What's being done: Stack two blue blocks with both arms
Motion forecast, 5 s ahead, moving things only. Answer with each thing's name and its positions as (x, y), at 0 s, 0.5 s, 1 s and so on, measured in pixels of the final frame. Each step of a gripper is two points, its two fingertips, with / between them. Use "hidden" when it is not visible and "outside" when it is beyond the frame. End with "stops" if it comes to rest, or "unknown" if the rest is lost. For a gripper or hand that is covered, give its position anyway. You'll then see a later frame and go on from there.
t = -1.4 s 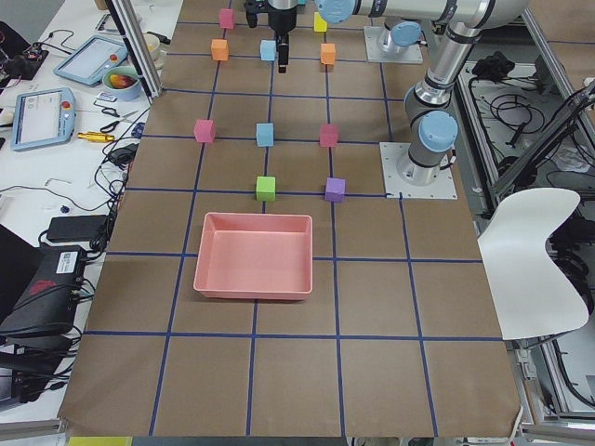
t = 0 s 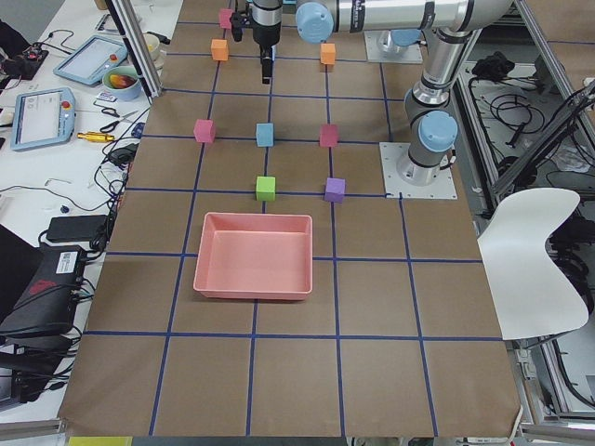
light blue block: (265, 135) (265, 135) (265, 135) (265, 135) (265, 135) (264, 128) (264, 117) (264, 106) (262, 99) (262, 90) (264, 80)
light blue block: (268, 50) (268, 50) (268, 50) (268, 50) (266, 49) hidden hidden (269, 87) stops
left gripper: (266, 84)/(266, 74) (265, 102)/(265, 92) (263, 120)/(263, 110) (262, 138)/(262, 128) (264, 140)/(264, 131) (264, 133)/(264, 125) (264, 122)/(264, 114) (263, 110)/(263, 103) (262, 102)/(262, 95) (262, 94)/(262, 86) (264, 84)/(264, 76)
right gripper: outside outside outside (267, 48)/(267, 40) (265, 52)/(265, 44) (262, 59)/(262, 52) (263, 74)/(263, 67) (268, 88)/(268, 81) (267, 78)/(267, 69) (267, 71)/(267, 61) outside

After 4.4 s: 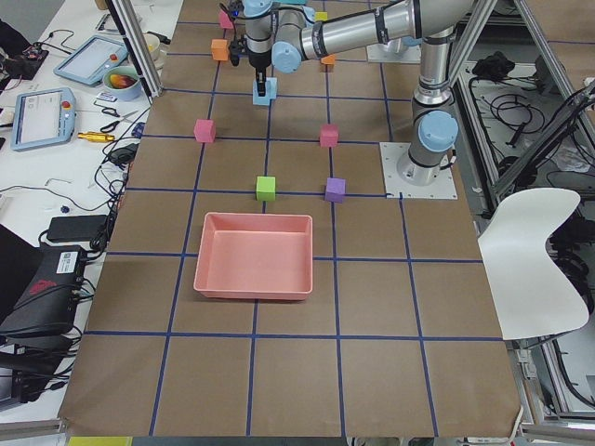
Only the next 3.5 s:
light blue block: (261, 93) (264, 83) (266, 72) stops
left gripper: (261, 97)/(261, 89) (263, 86)/(263, 79) (266, 76)/(266, 69) (265, 76)/(265, 68) (265, 77)/(265, 69) (263, 79)/(263, 69) (257, 77)/(257, 68) (252, 75)/(252, 66)

